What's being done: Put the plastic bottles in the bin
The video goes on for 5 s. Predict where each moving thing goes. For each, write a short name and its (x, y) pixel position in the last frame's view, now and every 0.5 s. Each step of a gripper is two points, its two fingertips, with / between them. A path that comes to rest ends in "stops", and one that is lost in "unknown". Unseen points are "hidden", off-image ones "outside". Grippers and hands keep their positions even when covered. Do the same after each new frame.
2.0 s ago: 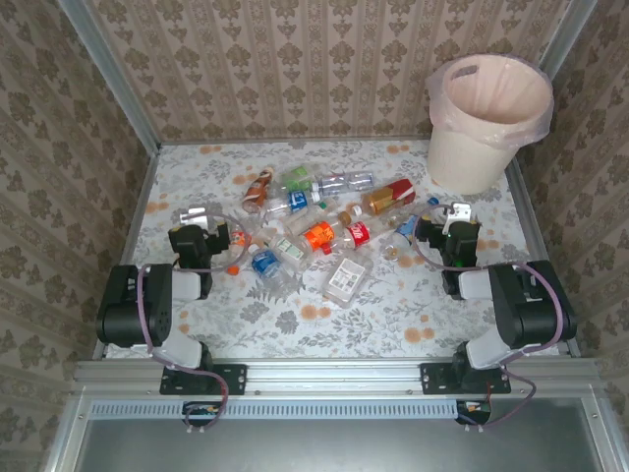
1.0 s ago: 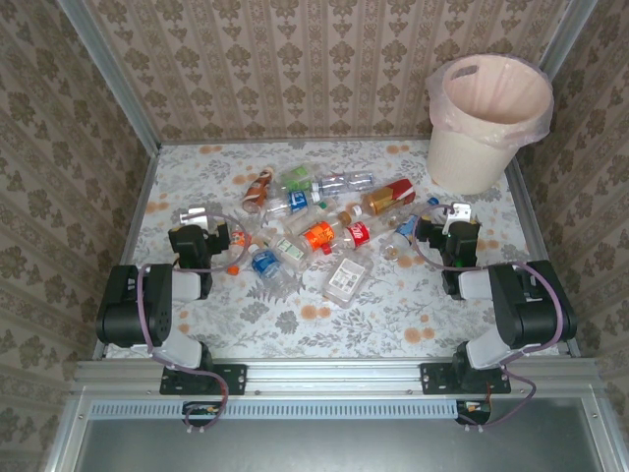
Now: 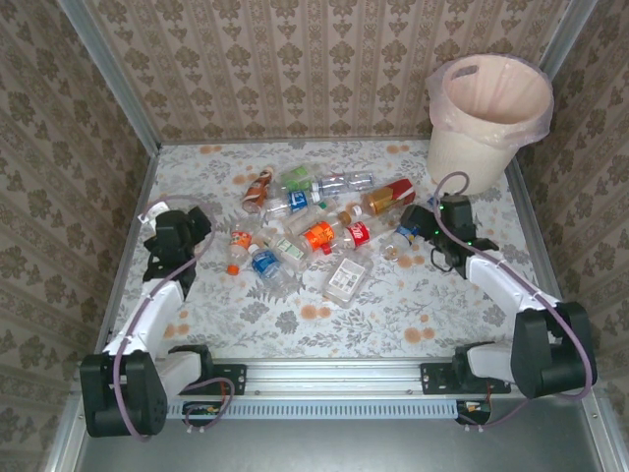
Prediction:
small clear bottle with orange label and orange cap: (239, 245) (239, 245) (238, 245) (236, 246) (233, 248) (251, 223) (312, 201) (334, 195) (349, 193) (381, 166) (425, 124)
robot's left gripper: (161, 234)/(192, 213) (199, 235)/(231, 217) (215, 248)/(247, 237) (222, 240)/(247, 234) (218, 238)/(236, 232) (221, 210)/(237, 204) (308, 184)/(321, 183) (331, 181)/(342, 180) (332, 180)/(343, 180) (285, 163)/(309, 161) (227, 202)/(259, 187)
robot's right gripper: (409, 215)/(437, 230) (359, 248)/(390, 259) (351, 251)/(383, 262) (356, 247)/(388, 258) (356, 243)/(388, 250) (344, 232)/(374, 233) (320, 230)/(342, 225) (317, 212)/(338, 208) (327, 210)/(341, 207) (365, 196)/(380, 196) (412, 134)/(429, 136)

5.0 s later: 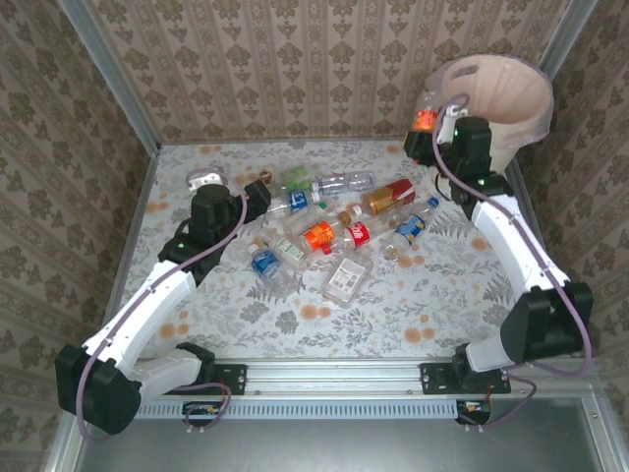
small clear bottle with orange label and orange cap: (425, 124) (460, 93) (477, 83) (462, 90) (446, 98) (435, 103) hidden hidden hidden hidden hidden
clear water bottle with blue label and white cap: (270, 270) (270, 270) (270, 270) (270, 270) (270, 270) (270, 270) (270, 270) (270, 270) (271, 270) (271, 270) (288, 243)
cream bin with pink liner: (484, 123) (484, 123) (483, 123) (474, 122) (459, 125) (453, 129) stops
robot's left gripper: (228, 202)/(259, 187) (216, 215)/(246, 198) (214, 225)/(244, 207) (211, 228)/(240, 209) (212, 228)/(241, 209) (212, 228)/(241, 209) (215, 232)/(244, 213) (230, 246)/(258, 227) (245, 273)/(268, 256) (257, 270)/(273, 257) (245, 255)/(260, 244)
robot's right gripper: (411, 136)/(428, 138) (457, 72)/(476, 77) (468, 93)/(486, 97) (446, 106)/(463, 108) (437, 111)/(453, 114) (428, 112)/(450, 115) (439, 106)/(472, 109) (446, 123)/(482, 128) (442, 140)/(479, 140) (413, 152)/(450, 145) (397, 167)/(432, 157)

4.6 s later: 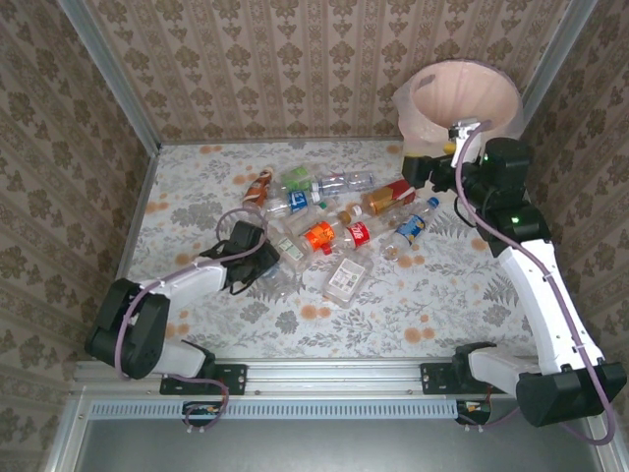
clear water bottle with blue label and white cap: (271, 270) (292, 237) (313, 203) (328, 182) (333, 179) (340, 181) (362, 160) (405, 104) (440, 73) (460, 74) hidden
robot's left gripper: (256, 269)/(271, 257) (244, 245)/(259, 235) (292, 182)/(304, 178) (324, 172)/(331, 170) (329, 170)/(336, 170) (328, 174)/(338, 172) (278, 168)/(302, 163) (224, 214)/(252, 195) (215, 227)/(240, 203) (213, 239)/(237, 214) (220, 244)/(244, 220)
robot's right gripper: (407, 156)/(444, 147) (390, 171)/(425, 160) (341, 201)/(366, 188) (327, 206)/(348, 197) (320, 201)/(332, 198) (322, 204)/(333, 201) (345, 193)/(359, 190) (391, 121)/(410, 119) (430, 87)/(451, 88) (449, 100)/(470, 102) (443, 109)/(470, 111)

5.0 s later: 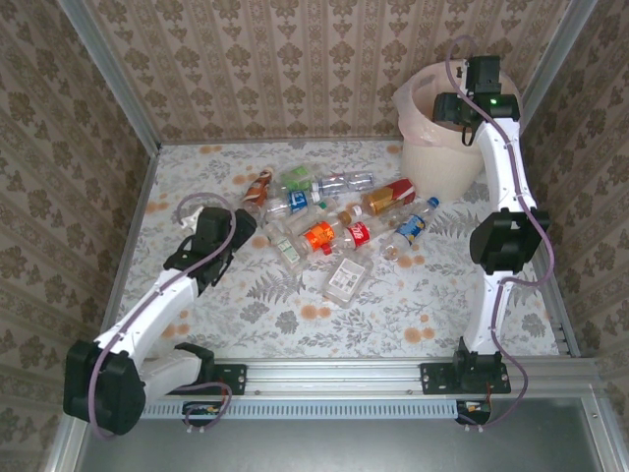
square clear bottle with white label: (347, 278) (347, 278) (347, 278) (347, 278) (347, 278) (366, 285) (369, 286) (369, 286) (368, 288) (368, 289) (371, 276)
robot's left gripper: (220, 244)/(244, 220) (229, 243)/(254, 220) (262, 230)/(291, 220) (302, 249)/(328, 252) (324, 268)/(347, 278) (349, 286)/(367, 295) (337, 270)/(355, 279) (295, 246)/(326, 245) (284, 250)/(316, 244) stops
robot's right gripper: (443, 109)/(470, 111) (450, 93)/(483, 96) (444, 103)/(487, 107) (403, 173)/(437, 179) (380, 234)/(407, 247) (373, 251)/(397, 267) (365, 270)/(395, 279) (349, 274)/(382, 275) (347, 279)/(382, 276) (351, 284)/(387, 281) (348, 289)/(381, 286)

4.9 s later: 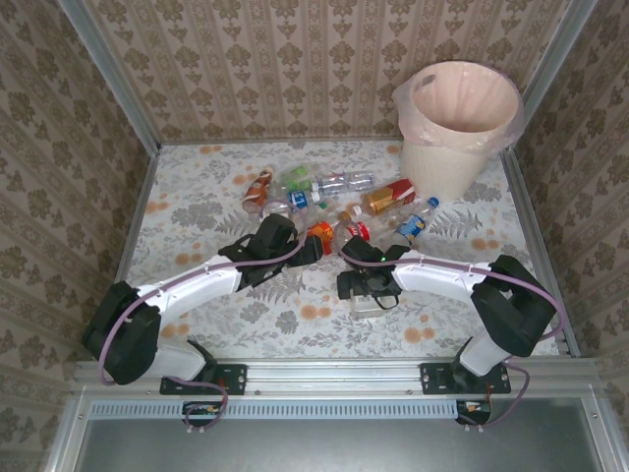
square clear bottle with white label: (368, 290) (384, 219) (400, 149) (439, 86) (477, 74) (487, 89) hidden hidden hidden hidden hidden
robot's left gripper: (284, 252)/(316, 246) (284, 253)/(315, 247) (275, 244)/(307, 237) (265, 246)/(297, 235) (255, 256)/(286, 241) (250, 259)/(281, 242) (247, 261)/(276, 243) (247, 259)/(274, 239) (258, 251)/(286, 233) (269, 246)/(294, 233) (273, 246)/(292, 236)
robot's right gripper: (347, 289)/(381, 286) (353, 274)/(382, 271) (373, 172)/(402, 172) (424, 91)/(456, 94) (464, 69)/(496, 76) (479, 89)/(516, 96) (484, 92)/(525, 99) (474, 90)/(519, 96) (415, 158)/(454, 152) (398, 181)/(435, 172) (396, 182)/(433, 172)

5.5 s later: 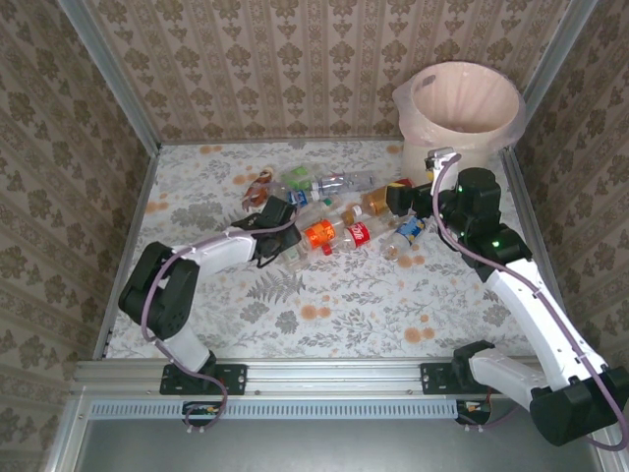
clear bottle with pale green and white label: (286, 247) (286, 251) (291, 240) (300, 230) (307, 226) (312, 224) (323, 218) (356, 186) (398, 129) (441, 95) (462, 73)
robot's left gripper: (275, 244)/(291, 235) (270, 249)/(286, 241) (281, 232)/(297, 226) (292, 226)/(306, 220) (301, 223)/(315, 218) (304, 221)/(318, 217) (300, 217)/(325, 209) (276, 204)/(303, 194) (242, 231)/(269, 214) (236, 240)/(262, 221) (234, 241)/(260, 221)
robot's right gripper: (390, 185)/(426, 174) (359, 209)/(390, 203) (339, 244)/(364, 241) (321, 254)/(342, 250) (307, 245)/(325, 240) (309, 243)/(321, 241) (317, 241)/(329, 238) (349, 207)/(364, 204) (387, 149)/(406, 147) (430, 114)/(451, 115) (450, 94)/(474, 95)

